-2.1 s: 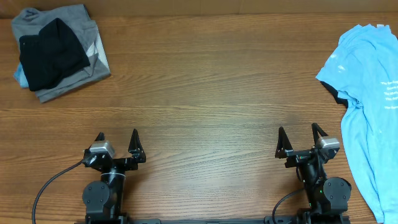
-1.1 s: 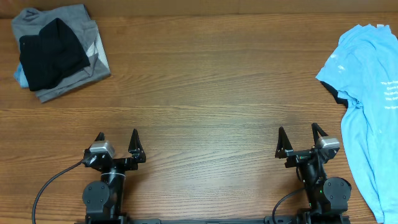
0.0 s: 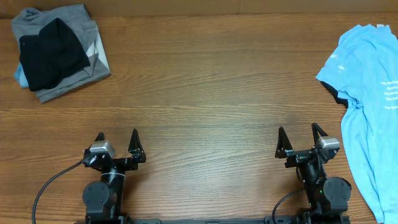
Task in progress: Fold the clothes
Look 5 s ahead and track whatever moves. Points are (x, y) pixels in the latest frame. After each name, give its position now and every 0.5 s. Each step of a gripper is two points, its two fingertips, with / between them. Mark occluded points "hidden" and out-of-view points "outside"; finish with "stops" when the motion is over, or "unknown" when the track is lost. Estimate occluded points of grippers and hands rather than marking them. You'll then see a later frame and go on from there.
robot's right gripper: (281, 128)/(313, 125) (281, 128)/(313, 125) (269, 134)/(290, 126) (288, 120)/(314, 109) (297, 44)/(329, 52) (319, 43)/(348, 55) (312, 62)/(340, 70) (313, 69)/(339, 75) (318, 73)/(333, 76) (320, 75)/(331, 77) (324, 77)/(324, 77)

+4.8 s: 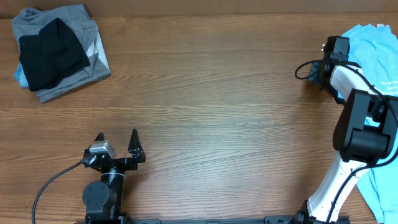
light blue t-shirt: (375, 109) (375, 109) (375, 109) (375, 109) (375, 109) (354, 112) (293, 121) (262, 129) stops
robot's left gripper: (102, 135)/(133, 131) (102, 135)/(133, 131) (102, 135)/(133, 131) (102, 135)/(133, 131) (102, 135)/(133, 131) (102, 135)/(133, 131) (102, 135)/(133, 131) (102, 135)/(133, 131) (102, 135)/(133, 131) (116, 128)/(145, 132) (115, 122)/(148, 128)
robot's right gripper: (321, 76)/(327, 77) (321, 75)/(325, 77) (311, 75)/(321, 78) (319, 78)/(320, 78) (328, 63)/(328, 63) (292, 32)/(292, 32) (175, 63)/(175, 63) (157, 77)/(184, 71) (235, 59)/(272, 62) (296, 99)/(335, 113) (293, 97)/(332, 112)

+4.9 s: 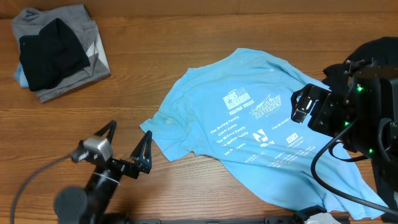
light blue t-shirt: (261, 129) (261, 129) (261, 129) (261, 129) (261, 129) (261, 129) (261, 129) (261, 129) (242, 128) (212, 127) (206, 127)
robot's left gripper: (115, 125)/(148, 134) (128, 107)/(156, 105) (129, 117)/(156, 113) (131, 120)/(157, 121) (137, 120)/(149, 120) (137, 119)/(151, 120) (139, 122)/(151, 123) (146, 120)/(146, 120) (117, 109)/(117, 109) (68, 122)/(68, 121) (71, 113)/(92, 89)
robot's right gripper: (293, 97)/(332, 111) (290, 99)/(330, 113) (284, 97)/(323, 111) (280, 95)/(319, 109) (280, 95)/(319, 109) (278, 99)/(316, 112) (276, 98)/(313, 111) (275, 96)/(313, 109) (270, 99)/(307, 112) (252, 92)/(283, 103) (261, 65)/(286, 80)

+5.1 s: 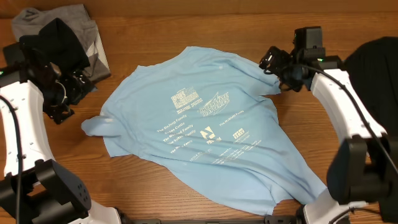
light blue t-shirt: (206, 127) (206, 127) (206, 127) (206, 127) (206, 126) (213, 122) (219, 117) stops
robot's left gripper: (75, 112)/(97, 89) (90, 109)/(115, 90) (89, 108)/(114, 89) (88, 108)/(114, 89) (88, 106)/(113, 88) (92, 111)/(117, 94) (124, 103)/(145, 96) (112, 109)/(136, 100) (103, 112)/(128, 102) (102, 114)/(124, 105) (99, 119)/(123, 110)
robot's right gripper: (260, 63)/(283, 78) (255, 72)/(275, 88) (257, 71)/(274, 85) (262, 72)/(273, 81) (267, 68)/(267, 68) (280, 0)/(280, 1) outside/(339, 18) (335, 22)/(363, 53) (307, 106)/(337, 131) (269, 180)/(302, 199) (246, 200)/(277, 215)

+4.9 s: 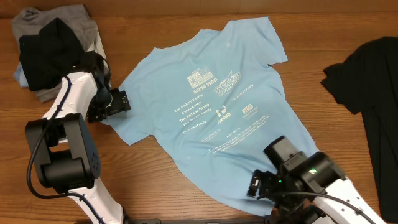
light blue t-shirt: (221, 116) (221, 116) (221, 116) (221, 116) (221, 116) (221, 116) (221, 116) (220, 116) (215, 110) (207, 98) (193, 114)
robot's left gripper: (103, 118)/(126, 110) (94, 121)/(118, 110) (94, 121)/(119, 110) (94, 121)/(119, 110) (94, 118)/(117, 108) (91, 118)/(113, 108) (86, 124)/(108, 112) (89, 125)/(110, 113) (102, 121)/(102, 121) (89, 81)/(90, 81) (85, 106)/(85, 106)
robot's right gripper: (253, 196)/(285, 211) (246, 198)/(275, 215) (248, 195)/(277, 214) (244, 195)/(272, 214) (250, 202)/(268, 214) (251, 202)/(265, 212) (250, 201)/(265, 211) (249, 201)/(264, 211) (255, 195)/(255, 195) (259, 129)/(259, 129) (291, 102)/(291, 102)

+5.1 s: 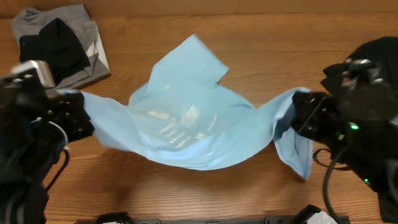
light blue t-shirt: (192, 120) (196, 109) (207, 100) (219, 90) (235, 86) (234, 80) (213, 36) (227, 37) (230, 60) (234, 84) (238, 98)
robot's left gripper: (78, 98)/(78, 97) (101, 53)/(102, 53) outside (83, 51)/(83, 51) (113, 65)/(113, 65) (122, 13)/(122, 13) outside (91, 44)/(91, 44) (116, 93)/(116, 93) (147, 135)/(147, 134) (146, 166)/(147, 166)
robot's right gripper: (297, 92)/(297, 92) (290, 31)/(290, 31) outside (333, 34)/(333, 34) (348, 57)/(348, 57) outside outside (363, 31)/(363, 31) (336, 85)/(336, 85) (350, 106)/(350, 106) (360, 136)/(360, 136)

